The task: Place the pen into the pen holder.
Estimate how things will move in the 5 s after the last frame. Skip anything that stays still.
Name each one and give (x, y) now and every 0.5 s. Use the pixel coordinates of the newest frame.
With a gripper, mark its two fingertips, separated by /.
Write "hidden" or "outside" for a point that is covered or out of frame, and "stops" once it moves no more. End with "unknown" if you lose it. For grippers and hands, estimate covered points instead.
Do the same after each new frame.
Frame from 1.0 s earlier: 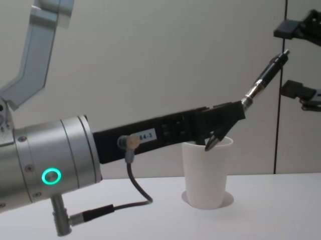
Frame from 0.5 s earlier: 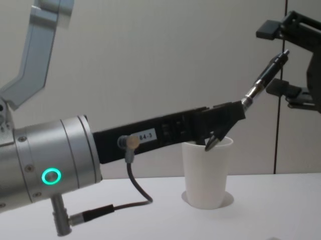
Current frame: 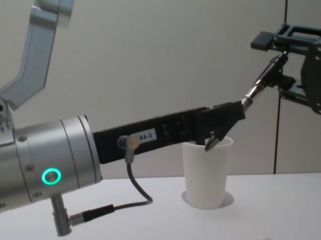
black and silver click pen: (247, 101) (247, 97) (246, 96) (246, 96) (251, 95) (274, 100) (291, 103) (272, 93) (253, 83) (234, 79) (214, 97)
left gripper: (243, 110)/(237, 109) (243, 109)/(237, 109) (250, 109)/(230, 110) (260, 107)/(221, 112) (266, 107)/(216, 112) stops
right gripper: (254, 46)/(263, 80) (259, 58)/(262, 68) (258, 58)/(262, 68) (258, 58)/(261, 68) (263, 57)/(267, 67) (284, 62)/(287, 71) (298, 65)/(302, 73) (276, 58)/(280, 63) (253, 51)/(258, 52) (231, 49)/(236, 48) (208, 70)/(213, 69)

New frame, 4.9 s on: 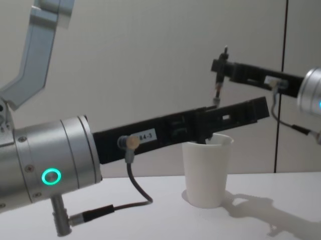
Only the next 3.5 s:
black and silver click pen: (218, 93) (208, 135) (210, 160) stops
left gripper: (267, 106)/(215, 113) (267, 106)/(215, 113) (267, 106)/(215, 113) (267, 106)/(215, 113) (260, 112)/(209, 116) (238, 125)/(188, 122) (208, 134)/(161, 123) (180, 132)/(134, 116)
right gripper: (213, 65)/(217, 65) (194, 81)/(205, 81) (181, 87)/(205, 87) (185, 80)/(216, 82) (196, 79)/(230, 81) (213, 91)/(249, 91) (233, 109)/(273, 106) (257, 123)/(300, 117)

